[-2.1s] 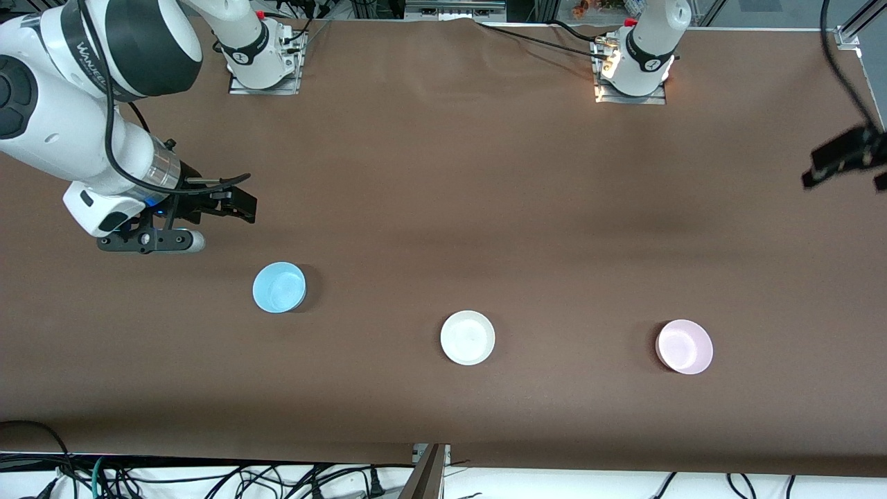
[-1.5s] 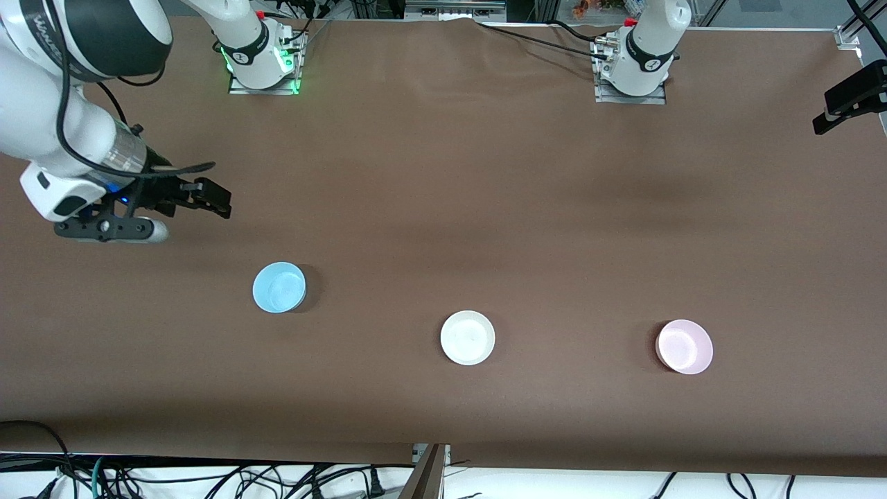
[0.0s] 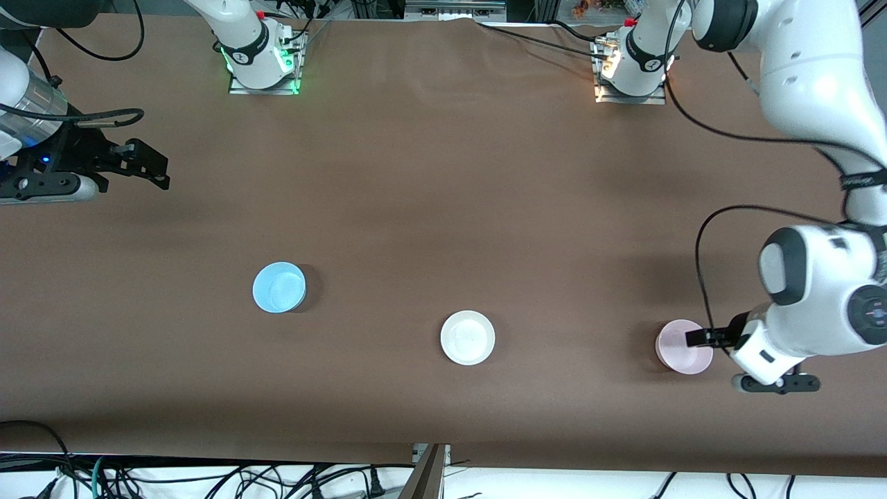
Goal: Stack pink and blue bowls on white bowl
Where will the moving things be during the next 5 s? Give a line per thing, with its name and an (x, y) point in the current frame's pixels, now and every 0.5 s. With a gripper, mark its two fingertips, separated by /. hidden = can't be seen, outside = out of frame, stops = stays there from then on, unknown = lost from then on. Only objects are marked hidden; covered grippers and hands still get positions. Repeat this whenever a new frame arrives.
pink bowl: (685, 347) (685, 347) (685, 347) (684, 347) (683, 349) (676, 347) (643, 333) (597, 322) (537, 327) (509, 341) (504, 351)
robot's left gripper: (690, 342)/(733, 341) (691, 352)/(730, 348) (686, 352)/(723, 349) (689, 352)/(712, 349) (695, 349)/(697, 349) (691, 347)/(694, 346) (656, 327)/(658, 326) (621, 313)/(623, 312) (538, 312)/(539, 311) (521, 326)/(522, 325) (513, 335)/(514, 334)
robot's right gripper: (109, 188)/(165, 186) (120, 191)/(176, 188) (127, 191)/(183, 186) stops

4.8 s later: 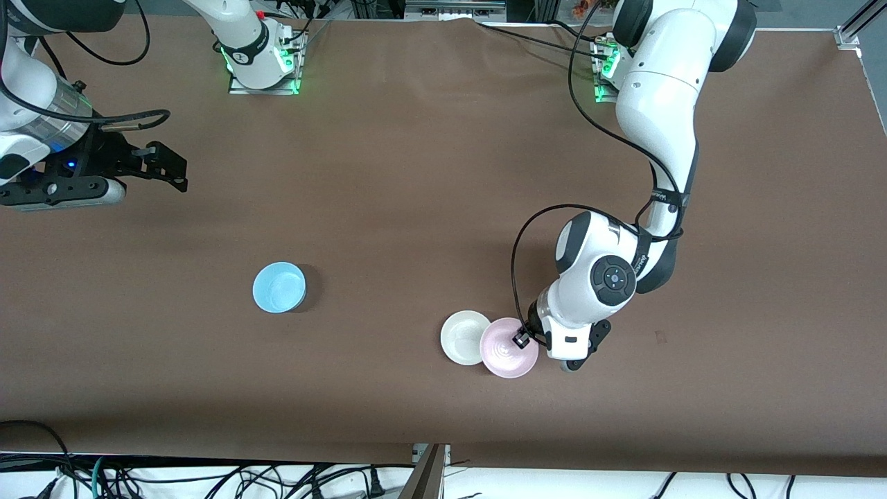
pink bowl: (509, 348) (497, 353) (485, 355) (475, 349) (470, 344) (475, 344) (480, 344) (493, 342) (505, 345) stops
robot's left gripper: (519, 332)/(520, 331) (498, 336)/(499, 335) (491, 338)/(492, 336) (483, 332)/(484, 330) (479, 328)/(480, 327) (483, 330)/(483, 329) (484, 336)/(491, 327) (491, 339)/(503, 324) (514, 341)/(528, 327) (536, 340)/(552, 329) (643, 333)/(665, 328)
robot's right gripper: (127, 192)/(183, 188) (130, 199)/(184, 195) (140, 217)/(192, 213) (142, 219)/(194, 215) stops

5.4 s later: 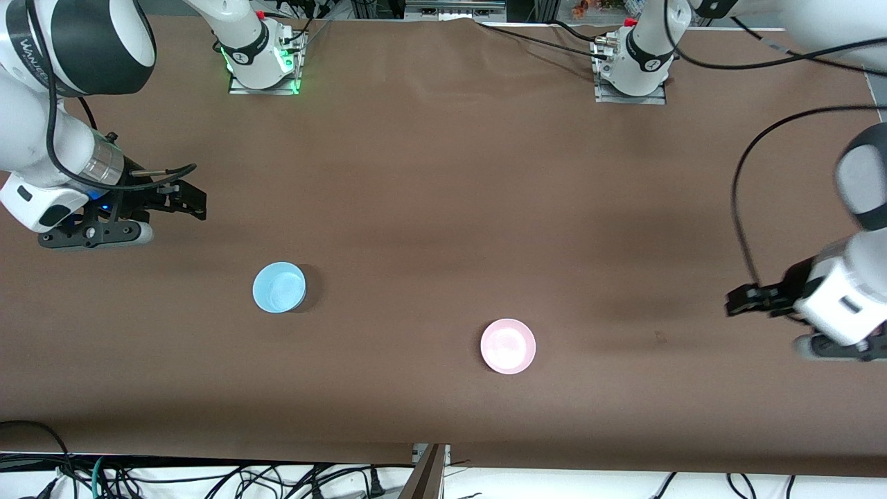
blue bowl: (280, 287) (280, 287) (280, 287) (280, 287) (280, 287) (280, 287) (280, 287) (281, 288) (309, 292) (374, 306) (446, 325)
robot's left gripper: (729, 309)/(767, 310) (755, 287)/(812, 293) (747, 287)/(805, 293) (747, 287)/(804, 293) (744, 285)/(800, 291) (770, 202)/(828, 211) (778, 148)/(838, 156) (740, 142)/(798, 148) (742, 139)/(802, 144) (748, 151)/(811, 155) (728, 168)/(789, 170)
robot's right gripper: (149, 220)/(201, 216) (149, 220)/(202, 216) (151, 221)/(203, 217) (183, 256)/(230, 252) (216, 293)/(257, 290) (232, 297)/(269, 294) (242, 295)/(262, 294) (250, 293)/(261, 292) (273, 293)/(273, 293) (349, 294)/(350, 295) (440, 325)/(441, 325)

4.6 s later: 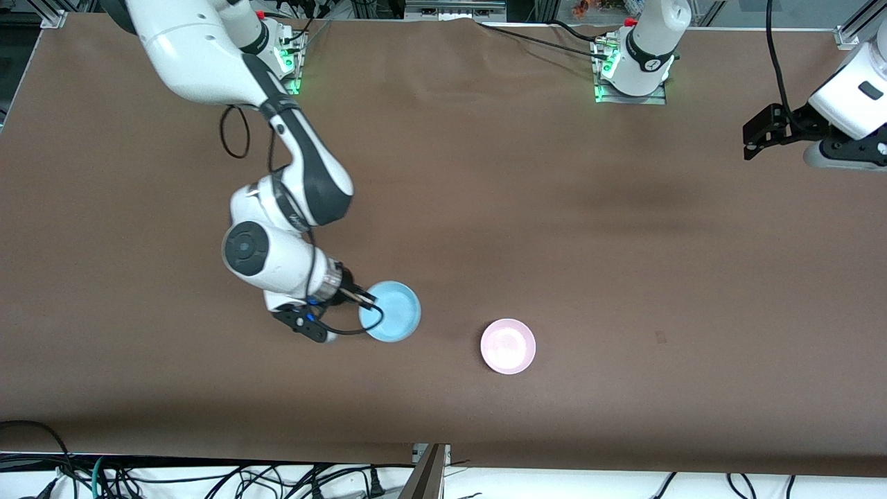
blue bowl: (389, 310) (458, 328) (496, 341) stops
robot's left gripper: (748, 154)/(810, 159) (720, 167)/(781, 169) (710, 183)/(770, 186) (706, 190)/(765, 194) (704, 186)/(761, 190) (704, 186)/(761, 189) (704, 186)/(761, 189) (705, 188)/(763, 191) (720, 190)/(777, 191) stops
robot's right gripper: (363, 299)/(364, 299) (452, 326)/(453, 327) (477, 327)/(477, 328) (483, 327)/(483, 327) (487, 324)/(487, 324) (484, 324)/(485, 325) (484, 324)/(485, 325) (483, 325)/(483, 325) (478, 323)/(479, 323) (475, 321)/(475, 322) (471, 317)/(486, 323)

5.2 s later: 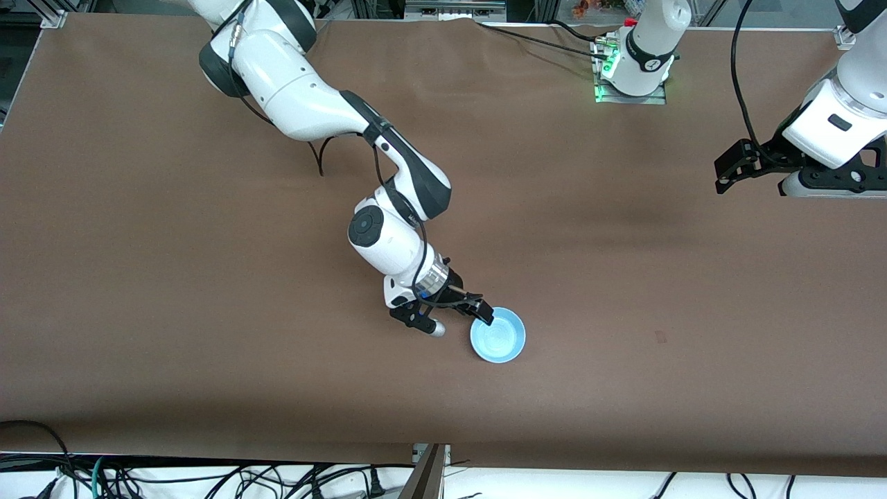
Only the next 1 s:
robot's left gripper: (720, 189)/(777, 190) (734, 194)/(791, 193) (752, 226)/(801, 221)
robot's right gripper: (466, 312)/(489, 321) (363, 305)/(403, 313) (223, 250)/(272, 250)

